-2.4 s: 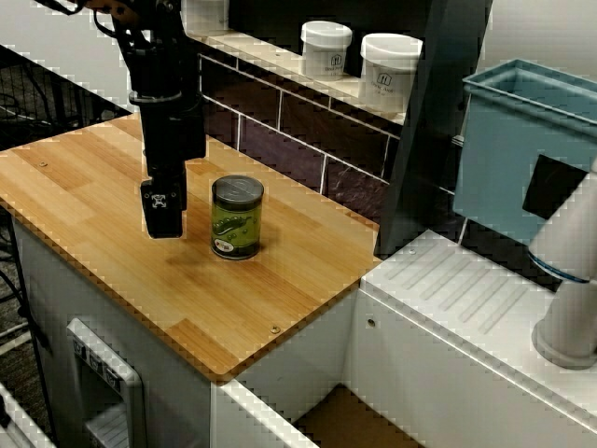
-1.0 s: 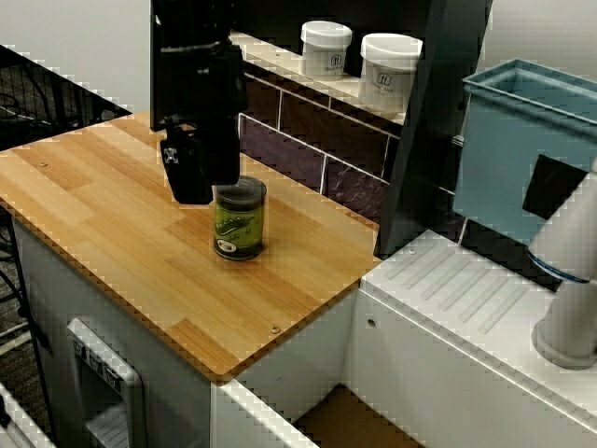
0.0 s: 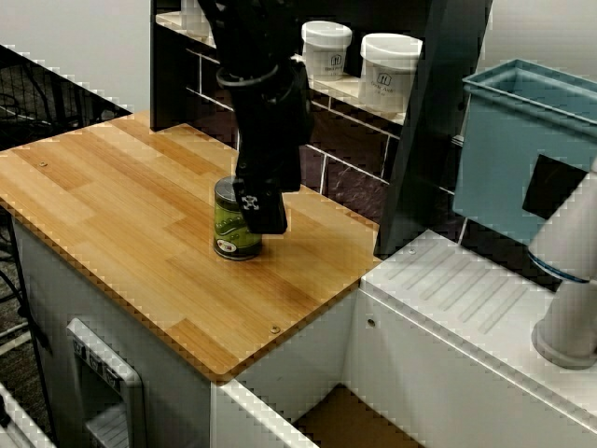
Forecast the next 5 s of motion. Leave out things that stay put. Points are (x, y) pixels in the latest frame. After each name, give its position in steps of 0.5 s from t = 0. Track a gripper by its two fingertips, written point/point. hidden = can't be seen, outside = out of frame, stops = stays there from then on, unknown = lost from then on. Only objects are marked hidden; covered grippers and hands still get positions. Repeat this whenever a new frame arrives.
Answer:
green tin can: (239, 218) (239, 218) (239, 218) (239, 218) (226, 211) (186, 193) (147, 174) (112, 155) (91, 147) stops
black robot gripper: (270, 231)/(285, 189) (275, 240)/(296, 202) (280, 249)/(306, 214) (267, 247)/(293, 215) (234, 231)/(265, 205) (191, 213)/(225, 191) (147, 195)/(185, 177) (109, 174)/(149, 162) (89, 164)/(130, 154) (98, 167)/(136, 157) (86, 135)/(122, 127)

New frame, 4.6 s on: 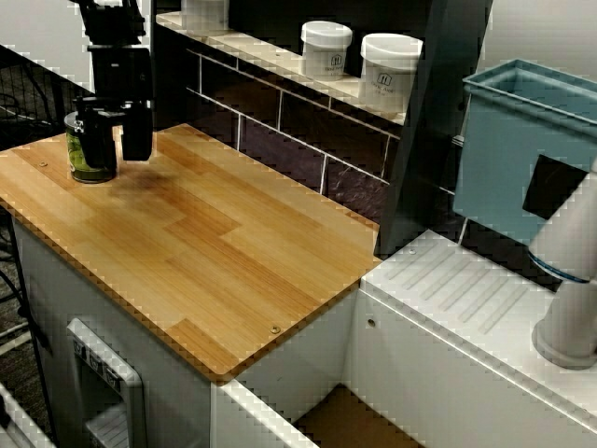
green tin can: (91, 147) (91, 147) (91, 147) (91, 147) (91, 147) (91, 147) (91, 147) (93, 151) (120, 174) (146, 197) (174, 213)
black robot gripper: (100, 167)/(137, 158) (83, 130)/(120, 121) (68, 103)/(106, 94) (44, 97)/(80, 82) (31, 98)/(73, 83) (35, 113)/(80, 98) (40, 128)/(88, 112) (55, 160)/(102, 139) (83, 175)/(132, 152) (107, 200)/(145, 173) (137, 224)/(168, 192)

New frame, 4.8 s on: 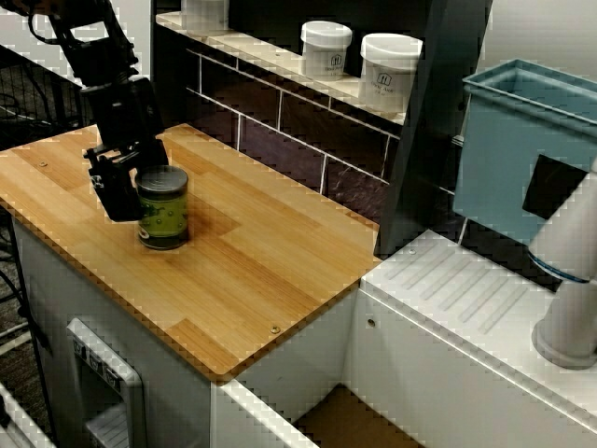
green tin can: (162, 207) (191, 221) (219, 235) (231, 241) (231, 241) (231, 241) (231, 241) (231, 241) (229, 240) (197, 230) (155, 211)
black robot gripper: (126, 218)/(158, 187) (154, 231)/(184, 200) (182, 244)/(211, 214) (192, 225)/(222, 198) (191, 185)/(224, 163) (199, 166)/(234, 145) (245, 232)/(277, 195) (259, 270)/(290, 232) (243, 273)/(277, 238) (201, 252)/(238, 224) (156, 229)/(195, 203)

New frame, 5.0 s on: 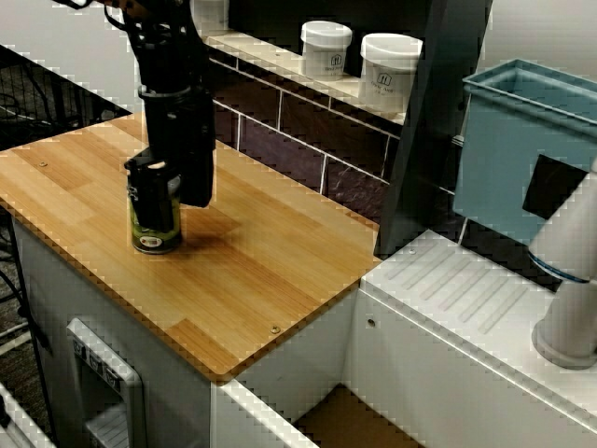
green tin can: (155, 211) (135, 195) (114, 172) (110, 171) (109, 171) (109, 171) (109, 171) (111, 171) (113, 171) (123, 170) (155, 171)
black robot gripper: (156, 229)/(195, 203) (132, 198)/(172, 177) (111, 169)/(149, 149) (109, 167)/(147, 149) (121, 163)/(154, 145) (104, 163)/(131, 144) (86, 163)/(108, 142) (80, 174)/(94, 153) (82, 194)/(86, 170) (92, 208)/(86, 183) (134, 203)/(120, 180)

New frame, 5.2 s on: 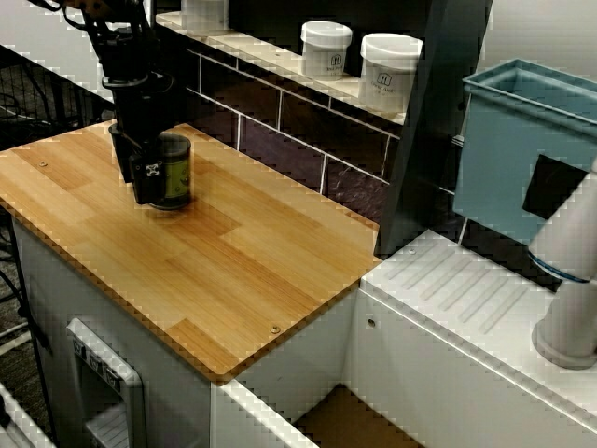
green tin can: (168, 172) (196, 168) (201, 167) (204, 167) (204, 167) (204, 167) (204, 167) (204, 167) (204, 167) (190, 171) (166, 178)
black robot gripper: (151, 201)/(133, 180) (180, 194)/(158, 176) (178, 180)/(157, 164) (176, 165)/(157, 150) (182, 145)/(161, 131) (210, 128)/(187, 116) (239, 135)/(212, 121) (248, 143)/(220, 127) (251, 154)/(222, 136) (232, 161)/(202, 141) (202, 165)/(173, 147)

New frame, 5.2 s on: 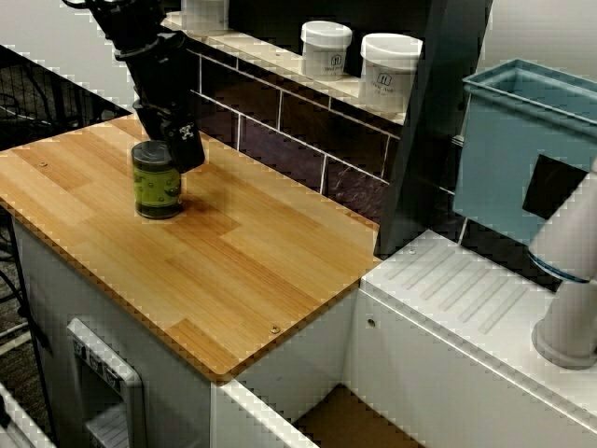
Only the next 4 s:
green tin can: (157, 180) (141, 182) (124, 185) (108, 189) (104, 189) stops
black robot gripper: (190, 167)/(161, 149) (173, 169)/(146, 150) (155, 173)/(129, 152) (140, 175)/(117, 152) (147, 159)/(125, 140) (146, 144)/(130, 129) (117, 137)/(119, 124) (88, 129)/(108, 119) (70, 125)/(102, 116)

